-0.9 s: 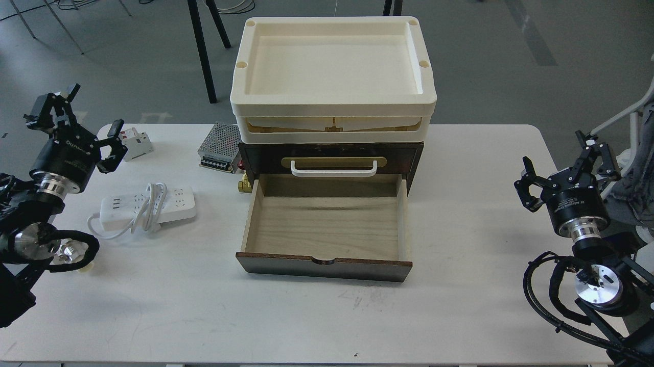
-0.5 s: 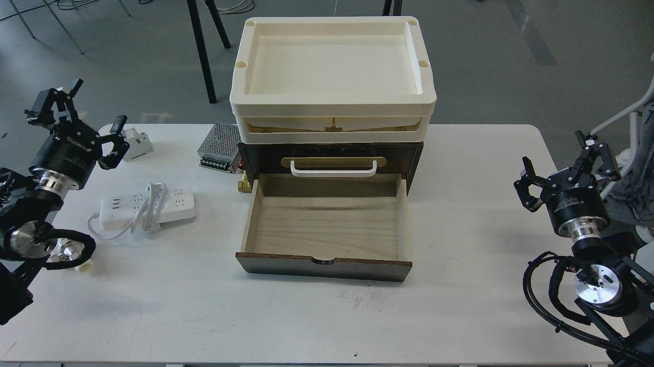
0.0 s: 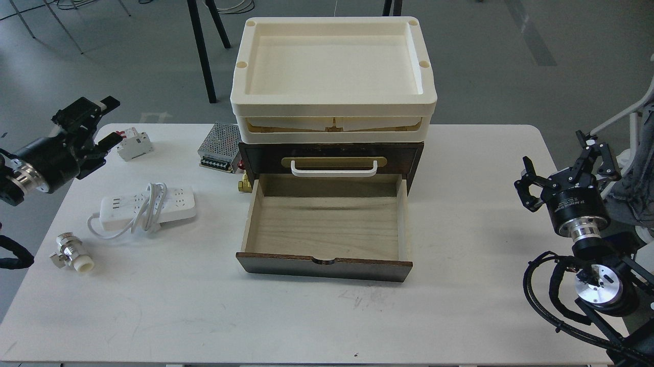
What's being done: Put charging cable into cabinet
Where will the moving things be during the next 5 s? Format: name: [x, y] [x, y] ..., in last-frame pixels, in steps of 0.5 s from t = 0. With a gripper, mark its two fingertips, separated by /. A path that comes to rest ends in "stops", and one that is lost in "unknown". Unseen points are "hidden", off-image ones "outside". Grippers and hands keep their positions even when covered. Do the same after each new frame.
white power strip with coiled cable: [146, 209] [146, 209] [146, 209] [151, 210] [156, 211] [157, 198] [117, 152] [111, 98] [167, 60] [245, 64] [313, 133]
robot's left gripper: [116, 103]/[121, 137] [132, 152]/[101, 161] [164, 193]/[131, 188] [173, 202]/[152, 197] [163, 205]/[163, 204] [161, 183]/[161, 183] [105, 136]/[105, 136] [35, 40]/[35, 40] outside [247, 39]/[247, 39] [315, 95]/[315, 95]

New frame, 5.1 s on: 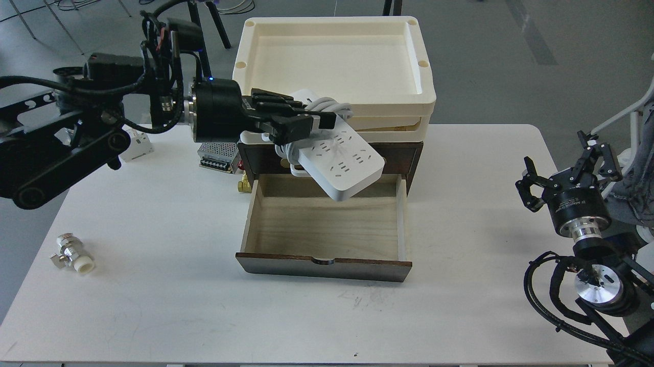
white power strip with coiled cable: [327, 149] [328, 184] [325, 209] [331, 213] [338, 217] [343, 220] stops
robot's left gripper: [328, 114]/[328, 114] [331, 160]/[331, 160] [325, 194]/[325, 194] [328, 193]/[328, 192] [338, 212]/[330, 205] [342, 215]/[318, 199] [307, 156]/[286, 161] [217, 107]/[213, 137] [107, 76]/[138, 115] [60, 70]/[107, 101] [86, 90]/[126, 120]
robot's right gripper: [580, 135]/[531, 158] [580, 135]/[531, 158] [580, 135]/[531, 158] [580, 135]/[531, 157] [581, 135]/[531, 157] [581, 135]/[531, 157] [580, 135]/[531, 158] [579, 136]/[530, 158] [567, 129]/[519, 154] [558, 126]/[513, 153] [565, 123]/[518, 148]

